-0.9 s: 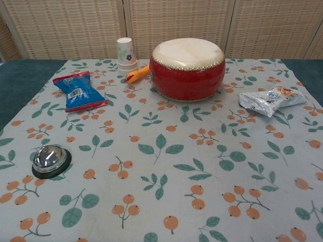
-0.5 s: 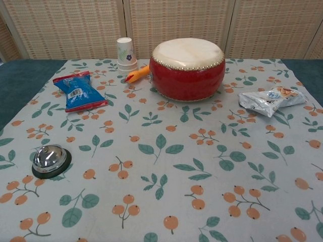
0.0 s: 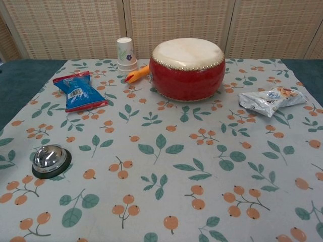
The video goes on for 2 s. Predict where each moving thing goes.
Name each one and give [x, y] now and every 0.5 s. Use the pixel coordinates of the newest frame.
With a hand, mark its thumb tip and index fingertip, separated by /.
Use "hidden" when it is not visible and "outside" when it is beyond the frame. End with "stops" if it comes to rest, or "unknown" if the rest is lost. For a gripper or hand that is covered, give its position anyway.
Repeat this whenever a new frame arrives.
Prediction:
robot hand: outside [8, 124]/[49, 100] [22, 149]/[58, 123] [23, 153]/[58, 126] [12, 136]/[49, 110]

